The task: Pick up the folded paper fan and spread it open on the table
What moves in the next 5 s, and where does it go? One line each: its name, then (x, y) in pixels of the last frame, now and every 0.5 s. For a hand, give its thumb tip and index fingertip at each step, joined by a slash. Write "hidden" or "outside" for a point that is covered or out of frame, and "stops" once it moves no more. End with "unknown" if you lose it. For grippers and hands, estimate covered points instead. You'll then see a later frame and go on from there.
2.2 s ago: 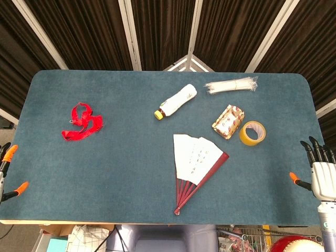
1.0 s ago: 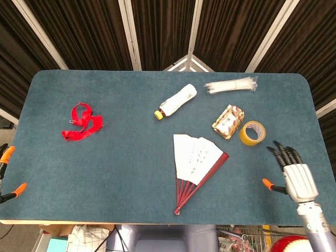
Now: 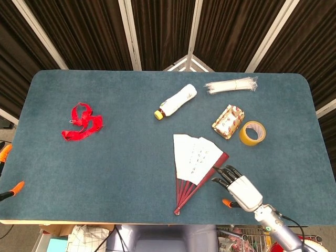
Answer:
white paper folding fan with dark red ribs: (196, 166) (196, 166) (196, 166) (196, 166) (196, 167) (198, 168) (201, 164) (202, 155) (201, 145) (194, 141) (167, 150)
left robot hand: (23, 182)/(11, 145) (28, 180)/(18, 144) (28, 179)/(16, 143) (26, 178)/(15, 142) (27, 178)/(15, 142) (27, 178)/(15, 143) (27, 178)/(16, 143) (29, 179)/(18, 143) (30, 179)/(19, 143) (31, 178)/(21, 143) (34, 178)/(23, 143)
right robot hand: (223, 201)/(212, 180) (211, 201)/(202, 182) (205, 198)/(197, 182) (200, 197)/(193, 183) (197, 195)/(192, 187) (198, 193)/(194, 188) (203, 187)/(201, 182) (208, 170)/(206, 165) (203, 151)/(204, 146) (187, 140)/(191, 136) (163, 152)/(169, 149)

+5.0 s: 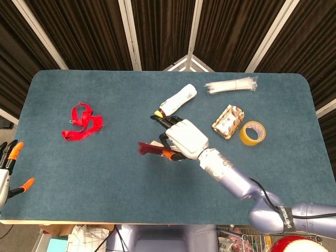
white paper folding fan with dark red ribs: (167, 150) (145, 157) (134, 163) (131, 164) (132, 162) (131, 164) (129, 167) (131, 164) (134, 161) (134, 157) (146, 147)
left robot hand: (34, 178)/(23, 143) (39, 177)/(29, 141) (53, 174)/(45, 137) (88, 174)/(87, 141) (103, 174)/(108, 145) (105, 171)/(114, 144) (106, 169)/(121, 147) (111, 168)/(121, 153) (113, 165)/(113, 157) (109, 161)/(106, 155) (109, 160)/(106, 154)
right robot hand: (163, 152)/(169, 149) (145, 161)/(149, 156) (134, 168)/(138, 162) (130, 169)/(134, 165) (131, 168)/(135, 164) (131, 169)/(135, 165) (129, 173)/(133, 168) (131, 174)/(134, 168) (141, 170)/(144, 164) (159, 160)/(161, 154) (176, 152)/(177, 146)

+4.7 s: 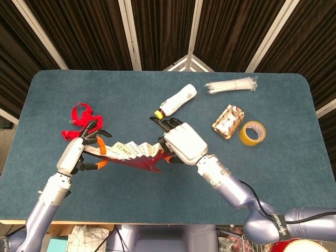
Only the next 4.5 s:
white paper folding fan with dark red ribs: (136, 154) (152, 143) (159, 139) (167, 133) (175, 131) (179, 133) (188, 133) (193, 138) stops
left robot hand: (107, 160)/(104, 154) (110, 160)/(107, 154) (113, 159)/(110, 152) (117, 158)/(114, 152) (119, 158)/(117, 152) (124, 156)/(122, 150) (128, 162)/(132, 137) (114, 163)/(121, 126) (72, 160)/(74, 121) (24, 165)/(19, 127)
right robot hand: (166, 157)/(167, 152) (183, 149)/(184, 142) (190, 146)/(191, 141) (198, 143)/(198, 137) (205, 142)/(205, 135) (207, 143)/(208, 137) (216, 149)/(206, 127) (235, 145)/(227, 119) (254, 147)/(252, 111) (310, 166)/(318, 130)

